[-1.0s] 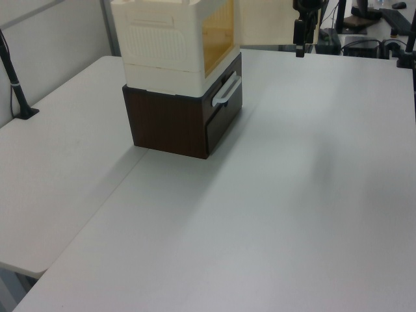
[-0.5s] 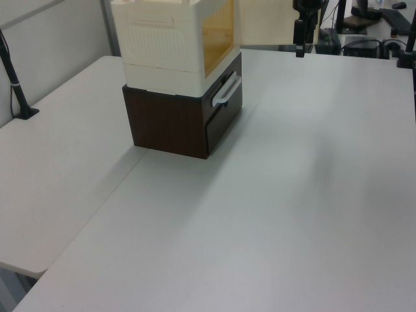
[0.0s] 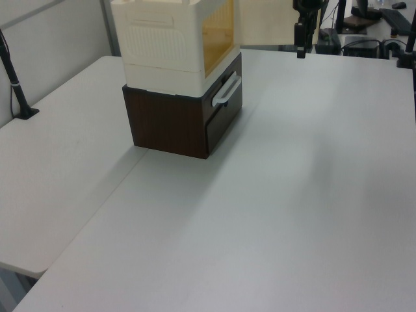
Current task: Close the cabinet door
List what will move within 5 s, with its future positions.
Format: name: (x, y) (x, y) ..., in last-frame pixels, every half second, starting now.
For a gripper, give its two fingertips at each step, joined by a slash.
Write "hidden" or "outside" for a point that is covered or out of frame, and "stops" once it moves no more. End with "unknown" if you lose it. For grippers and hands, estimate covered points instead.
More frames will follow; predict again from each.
cream cabinet door with orange handle: (280, 18) (280, 18) (280, 18) (280, 18) (280, 18) (280, 18) (267, 25) (220, 36) stops
gripper: (308, 47)/(302, 57) (305, 54)/(304, 54) (302, 25)/(302, 25) outside outside outside (274, 3)/(274, 3) (271, 6)/(271, 6) (271, 15)/(270, 15) (292, 36)/(291, 37) (301, 48)/(301, 48)

